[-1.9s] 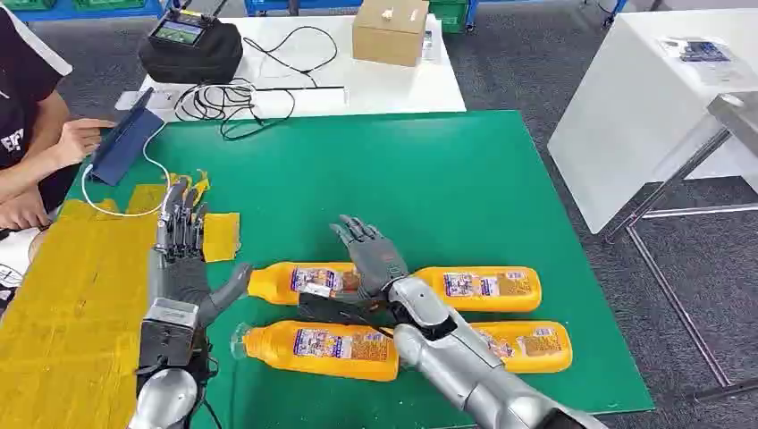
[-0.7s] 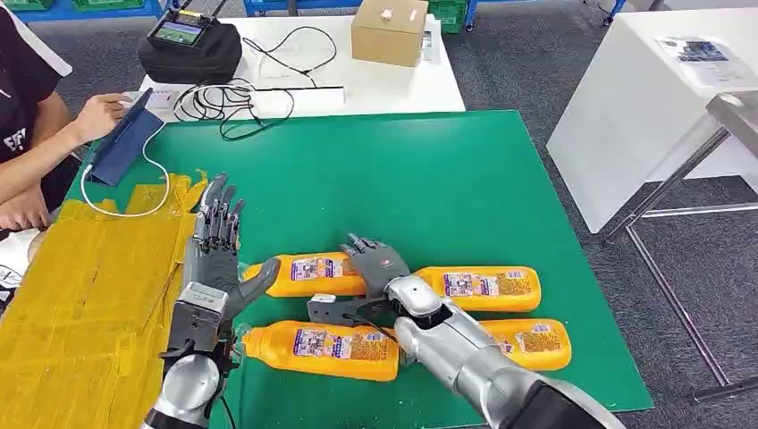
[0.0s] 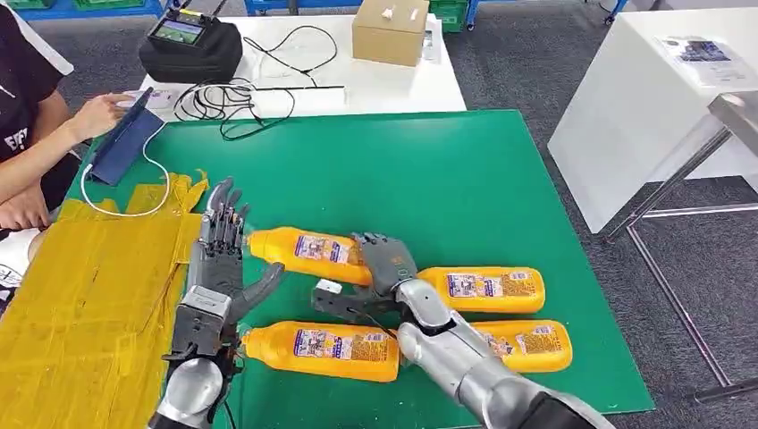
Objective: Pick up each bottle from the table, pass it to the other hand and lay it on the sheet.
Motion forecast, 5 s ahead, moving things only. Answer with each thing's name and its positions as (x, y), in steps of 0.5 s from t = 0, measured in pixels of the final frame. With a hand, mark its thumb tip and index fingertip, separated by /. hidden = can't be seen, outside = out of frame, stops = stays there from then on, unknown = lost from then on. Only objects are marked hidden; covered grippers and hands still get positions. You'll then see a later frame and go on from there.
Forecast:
orange detergent bottle: (317, 255) (377, 173) (381, 174) (314, 207) (274, 229) (255, 236) (246, 236) (208, 205) (163, 205) (155, 242) (149, 255)
left robot hand: (280, 265)/(229, 180) (278, 270)/(230, 185) (284, 271)/(234, 186) (287, 267)/(238, 186) (288, 264)/(246, 185) (281, 252)/(246, 190) (274, 249)/(242, 190) (246, 213)/(178, 192) (189, 223)/(174, 169) (185, 254)/(173, 208) (181, 270)/(168, 218)
right robot hand: (341, 294)/(353, 235) (377, 238)/(412, 191) (377, 238)/(417, 193) (340, 263)/(364, 205) (317, 280)/(332, 215) (306, 286)/(317, 218) (302, 288)/(314, 216) (293, 292)/(323, 198) (294, 324)/(314, 207) (292, 331)/(304, 218) (291, 328)/(300, 223)

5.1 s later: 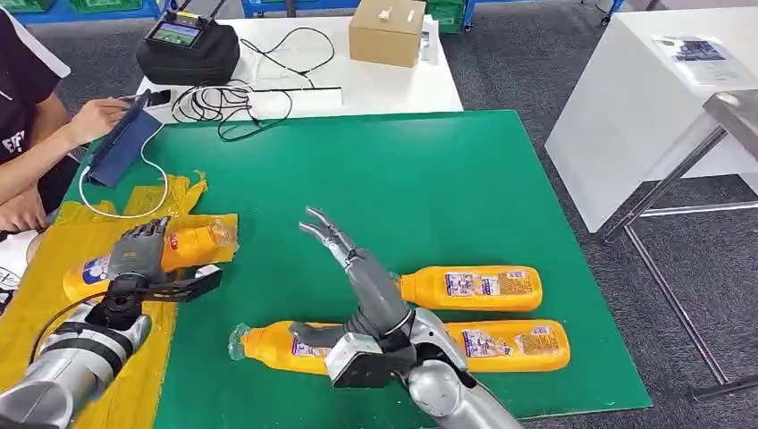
orange detergent bottle: (148, 256) (154, 264) (154, 267) (153, 269) (152, 273) (152, 275) (152, 275) (178, 231) (226, 85) (240, 104) (235, 104)
orange detergent bottle: (319, 350) (319, 350) (319, 350) (319, 350) (319, 350) (319, 350) (320, 345) (326, 326) (327, 322) (328, 309) (327, 306)
left robot hand: (180, 273)/(167, 218) (189, 277)/(180, 213) (204, 278)/(190, 214) (216, 280)/(202, 212) (237, 282)/(223, 205) (246, 273)/(216, 200) (240, 282)/(208, 209) (237, 288)/(199, 214) (239, 288)/(200, 213) (250, 274)/(205, 208) (254, 272)/(210, 205)
right robot hand: (291, 327)/(300, 224) (300, 331)/(297, 238) (301, 341)/(294, 250) (301, 365)/(283, 278) (302, 405)/(264, 332) (313, 399)/(271, 333) (330, 377)/(294, 313) (356, 353)/(330, 289) (365, 348)/(342, 286) (361, 338)/(337, 285) (357, 334)/(335, 283)
human hand on the left: (118, 108)/(129, 104) (121, 105)/(131, 103) (120, 107)/(131, 104) (119, 106)/(130, 102) (121, 104)/(134, 97) (130, 108)/(148, 90) (62, 128)/(73, 143) (152, 206)/(169, 248) (213, 98)/(249, 104) (229, 123)/(262, 128) (189, 140)/(215, 150)

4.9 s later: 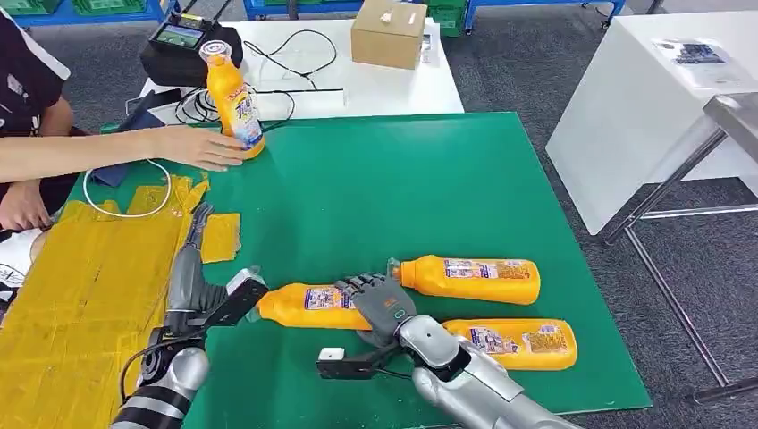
orange detergent bottle: (328, 307) (324, 305) (324, 244) (354, 207) (289, 245) (259, 265) (236, 261) (186, 238) (136, 214) (135, 232) (145, 259)
left robot hand: (253, 271)/(208, 205) (255, 275)/(218, 206) (265, 283)/(236, 212) (256, 288)/(243, 211) (264, 291)/(258, 207) (268, 289)/(264, 213) (253, 277)/(246, 215) (215, 255)/(204, 197) (178, 233)/(162, 179) (175, 250)/(164, 196) (181, 278)/(176, 228)
right robot hand: (358, 334)/(335, 283) (355, 334)/(336, 281) (346, 295)/(360, 233) (359, 268)/(392, 206) (320, 301)/(331, 233) (301, 317)/(303, 248) (309, 311)/(319, 239) (337, 290)/(369, 209) (365, 269)/(419, 179) (371, 265)/(424, 177) (388, 260)/(432, 178)
human hand on the left: (216, 133)/(246, 145) (80, 167)/(91, 172) (99, 174)/(113, 186) (110, 167)/(123, 180) (106, 174)/(115, 178) stops

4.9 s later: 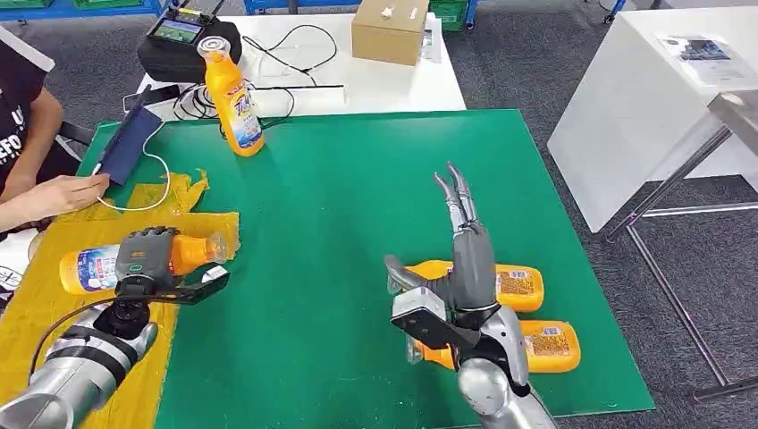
orange detergent bottle: (144, 261) (150, 251) (149, 260) (149, 268) (165, 203) (201, 136) (231, 130) stops
orange detergent bottle: (469, 286) (469, 286) (469, 286) (469, 286) (470, 281) (471, 274) (461, 254) (433, 221) (392, 200) (303, 229) (288, 235)
left robot hand: (180, 279)/(175, 230) (185, 274)/(177, 218) (206, 258)/(175, 194) (214, 236)/(150, 169) (211, 226)/(131, 155) (210, 223)/(127, 149) (221, 230)/(149, 154) (250, 253)/(209, 172) (278, 271)/(262, 185) (303, 268)/(288, 178) (303, 261)/(283, 172)
right robot hand: (387, 258)/(435, 175) (392, 265)/(423, 187) (407, 283)/(427, 210) (435, 296)/(455, 230) (449, 298)/(470, 240) (455, 296)/(472, 246) (452, 282)/(467, 235) (427, 257)/(452, 207) (392, 243)/(422, 190) (317, 270)/(330, 213) (303, 280)/(313, 218)
human hand on the left: (102, 178)/(109, 179) (103, 177)/(111, 178) (94, 179)/(104, 185) (103, 226)/(109, 249) (140, 205)/(163, 231) (189, 155)/(230, 169) (195, 160)/(229, 168) (133, 169)/(152, 178) (85, 175)/(94, 181) (95, 169)/(111, 159) (83, 169)/(97, 160)

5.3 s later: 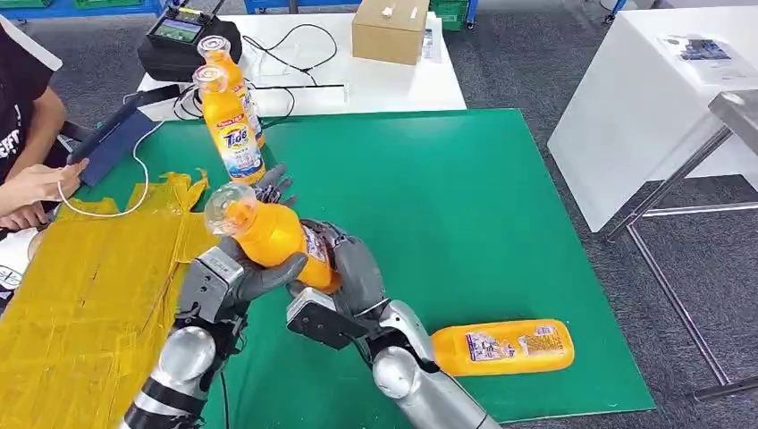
orange detergent bottle: (278, 239) (276, 238) (246, 231) (191, 246) (163, 258) stops
left robot hand: (303, 257)/(281, 168) (304, 253)/(276, 196) (277, 241)/(245, 191) (228, 265)/(226, 215) (204, 279)/(212, 224) (201, 284)/(205, 223) (211, 283)/(210, 222) (230, 251)/(188, 184) (200, 235)/(134, 167) (192, 237)/(123, 167) (195, 237)/(127, 167)
right robot hand: (294, 286)/(303, 222) (300, 283)/(317, 217) (333, 273)/(375, 186) (365, 257)/(419, 168) (376, 256)/(429, 165) (371, 268)/(414, 176) (363, 299)/(379, 209) (397, 354)/(394, 266) (444, 376)/(437, 294) (480, 369)/(478, 304) (491, 369)/(496, 306)
human hand on the left: (76, 169)/(88, 161) (74, 172)/(87, 169) (65, 175)/(78, 178) (62, 175)/(74, 177) (50, 169)/(62, 175) (36, 167)/(47, 179) (41, 202)/(44, 216) (41, 209)/(44, 223) stops

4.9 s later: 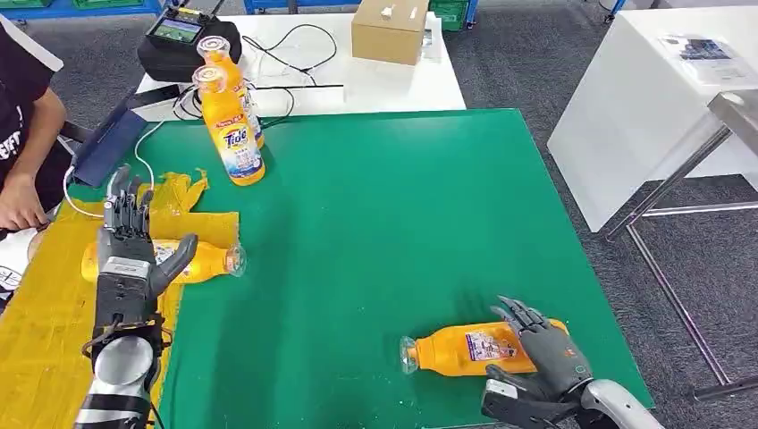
orange detergent bottle: (161, 262) (161, 262) (161, 262) (161, 262) (164, 208) (168, 119) (179, 103) stops
orange detergent bottle: (489, 347) (489, 346) (487, 321) (475, 268) (453, 222) (429, 195) (361, 203) (291, 231) (268, 239) (258, 245) (250, 246)
left robot hand: (193, 237)/(124, 167) (201, 236)/(137, 167) (206, 237)/(142, 168) (217, 246)/(162, 173) (247, 263)/(211, 183) (286, 284)/(273, 193) (315, 299)/(322, 207) (322, 297)/(333, 212) (306, 289)/(317, 213) (296, 277)/(305, 216) (289, 272)/(293, 232)
right robot hand: (489, 369)/(491, 307) (497, 370)/(515, 303) (496, 346)/(512, 295) (480, 298)/(505, 259) (454, 257)/(487, 223) (427, 230)/(461, 199) (368, 243)/(396, 203) (313, 274)/(332, 224) (297, 282)/(312, 228) (290, 293)/(301, 237) (285, 293)/(291, 239)
human hand on the left: (41, 209)/(44, 223) (41, 209)/(44, 223) (41, 209)/(44, 223) (88, 200)/(91, 216) (133, 166)/(148, 180) (155, 117)/(190, 126) (120, 129)/(148, 141) (30, 175)/(41, 192) (38, 209)/(39, 223) outside outside
human hand on the right: (36, 218)/(27, 228) (36, 218)/(27, 228) (36, 218)/(27, 228) (38, 218)/(29, 228) (41, 217)/(34, 227) (44, 215)/(38, 225) (45, 215)/(39, 226) (44, 218)/(37, 230) (40, 225)/(36, 244) stops

